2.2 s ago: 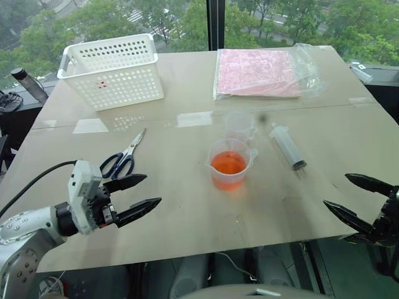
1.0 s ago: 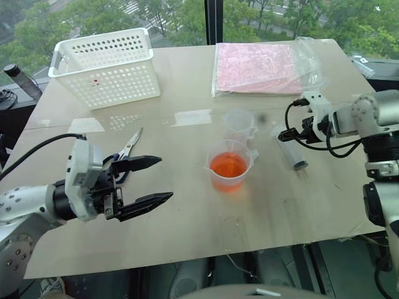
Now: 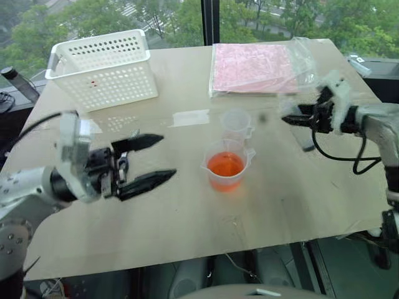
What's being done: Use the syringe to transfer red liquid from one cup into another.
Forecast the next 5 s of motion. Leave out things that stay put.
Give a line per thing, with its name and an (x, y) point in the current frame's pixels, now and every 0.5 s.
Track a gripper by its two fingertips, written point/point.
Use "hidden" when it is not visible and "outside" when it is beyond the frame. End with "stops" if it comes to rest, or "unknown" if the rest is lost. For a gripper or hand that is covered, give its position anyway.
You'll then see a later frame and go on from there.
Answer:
clear plastic syringe: (297, 125) (267, 64) (238, 81) (220, 113) (221, 133) (219, 140) (223, 138) (225, 136) (227, 134) (223, 127) (230, 100)
left gripper: (165, 137)/(176, 171) (175, 76)/(193, 96) (176, 82)/(191, 102) (168, 120)/(174, 147) (174, 127)/(178, 158) (200, 103)/(206, 128) (221, 102)/(219, 112) (228, 98)/(224, 104) (230, 92)/(226, 98) (201, 109)/(202, 120) (161, 140)/(169, 159)
right gripper: (291, 108)/(281, 118) (273, 45)/(254, 54) (245, 60)/(224, 71) (226, 92)/(207, 107) (226, 115)/(209, 130) (224, 123)/(207, 138) (227, 121)/(210, 135) (230, 120)/(213, 134) (232, 120)/(215, 133) (229, 113)/(211, 128) (238, 89)/(217, 104)

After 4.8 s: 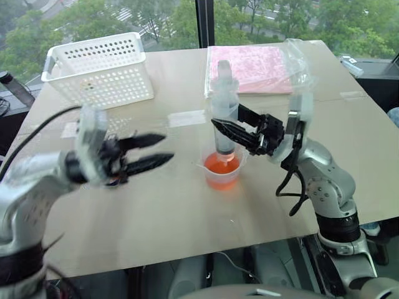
clear plastic syringe: (224, 116) (239, 77) (243, 68) (241, 75) (231, 94) (231, 97) (229, 98) (227, 100) (224, 103) (221, 105) (231, 77)
left gripper: (166, 136)/(174, 154) (153, 146)/(161, 166) (157, 130)/(170, 151) (160, 117)/(179, 140) (199, 34)/(225, 51) (214, 36)/(232, 60) (221, 46)/(230, 62) (225, 57)/(224, 64) (221, 63)/(221, 70) (218, 69)/(218, 75) (189, 29)/(206, 42)
right gripper: (231, 103)/(211, 120) (248, 67)/(224, 80) (252, 54)/(230, 63) (248, 63)/(230, 70) (236, 83)/(220, 92) (236, 85)/(219, 95) (234, 86)/(218, 96) (231, 87)/(216, 97) (228, 87)/(212, 99) (225, 87)/(209, 99) (239, 59)/(221, 68)

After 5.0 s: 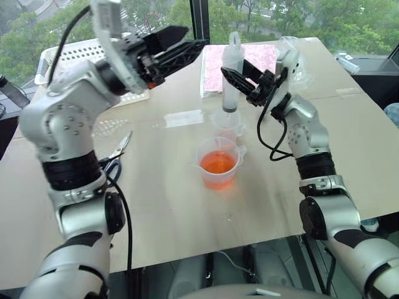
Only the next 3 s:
clear plastic syringe: (231, 77) (269, 36) (230, 58) (192, 80) (158, 116) (171, 135) (184, 154)
left gripper: (189, 29)/(206, 42) (176, 105)/(188, 118) (175, 107)/(183, 117) (173, 110)/(178, 115) (168, 127)/(170, 129) (173, 135)/(176, 137) (178, 142)/(183, 145)
right gripper: (239, 59)/(221, 68) (287, 9)/(261, 12) (289, 44)/(269, 60) (292, 79)/(277, 107) (299, 123)/(289, 160) (301, 132)/(290, 170) (304, 142)/(291, 180)

